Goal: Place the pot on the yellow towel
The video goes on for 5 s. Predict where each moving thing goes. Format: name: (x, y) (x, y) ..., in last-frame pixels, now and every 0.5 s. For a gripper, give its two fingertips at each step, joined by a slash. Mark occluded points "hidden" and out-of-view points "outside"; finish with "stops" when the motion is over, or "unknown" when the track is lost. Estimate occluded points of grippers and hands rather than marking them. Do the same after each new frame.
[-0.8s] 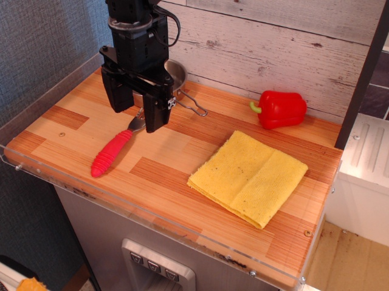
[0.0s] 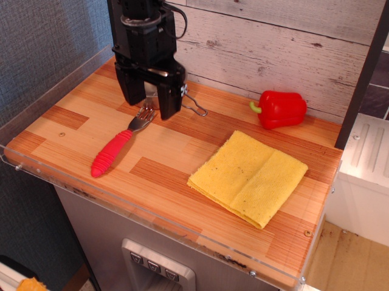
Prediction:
small steel pot with wire handle: (155, 84) (155, 84) (155, 84) (155, 84) (146, 67) (142, 59) (168, 100) (194, 141) (223, 164) (230, 174) (231, 176)
folded yellow towel: (248, 178) (248, 178) (248, 178) (248, 178) (248, 178) (248, 178) (248, 178) (248, 178) (248, 178) (242, 177) (240, 177)
black robot gripper: (136, 102)/(170, 116) (156, 80)/(191, 93) (162, 87)/(197, 98) (171, 95)/(190, 102) (167, 77)/(179, 82) (165, 66)/(177, 71) (193, 114)/(206, 119) (222, 161)/(235, 166) (250, 186)/(263, 191) (258, 194)/(272, 202) (222, 146)/(260, 156)

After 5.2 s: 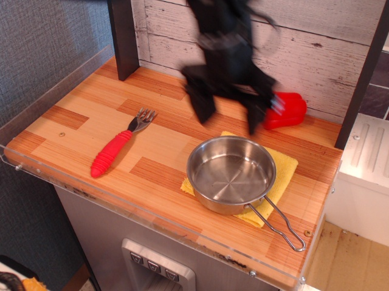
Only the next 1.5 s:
black robot gripper: (205, 122)/(253, 133) (121, 73)/(162, 84) (94, 68)/(127, 80) (85, 68)/(120, 81)

